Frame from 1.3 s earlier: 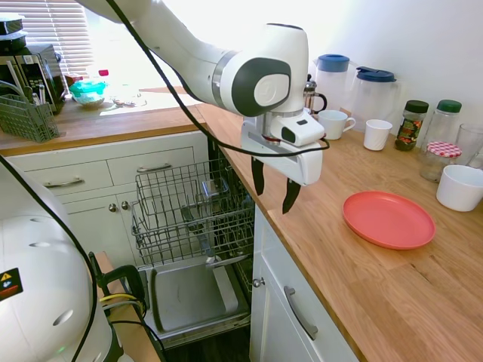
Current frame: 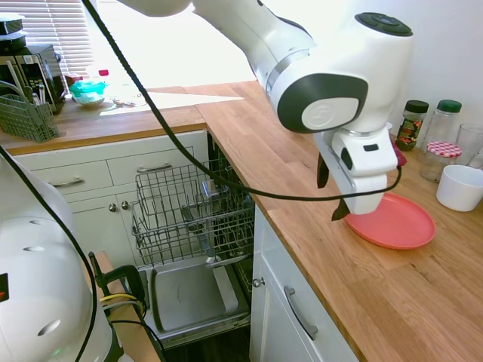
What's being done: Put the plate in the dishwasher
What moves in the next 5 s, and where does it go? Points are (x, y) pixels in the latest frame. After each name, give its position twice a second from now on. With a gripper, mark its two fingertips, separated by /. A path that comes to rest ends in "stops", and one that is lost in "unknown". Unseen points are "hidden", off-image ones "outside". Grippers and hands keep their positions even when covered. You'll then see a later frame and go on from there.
red plastic plate: (389, 219) (389, 219) (389, 219) (387, 218) (384, 215) (380, 212) (365, 188) (307, 137) (239, 125) (199, 134) (187, 156)
gripper: (339, 220)/(325, 189) (373, 246)/(363, 211) (378, 255)/(373, 219) (378, 256)/(375, 222) (380, 249)/(379, 232) (382, 244)/(381, 239) (373, 217)/(373, 217) (337, 137)/(337, 137) (269, 123)/(269, 123) (213, 126)/(213, 126) (193, 142)/(193, 142)

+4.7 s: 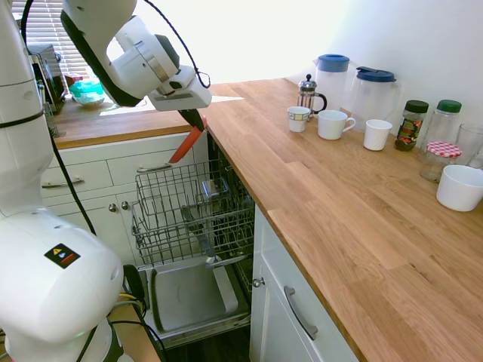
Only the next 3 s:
red plastic plate: (188, 140) (187, 168) (188, 161) (191, 175) (188, 184) (188, 191) (191, 197)
gripper: (202, 129)/(202, 129) (196, 155)/(196, 155) (194, 146)/(194, 146) (195, 160)/(195, 160) (187, 169)/(187, 169) (186, 173)/(186, 173) (186, 174)/(186, 174)

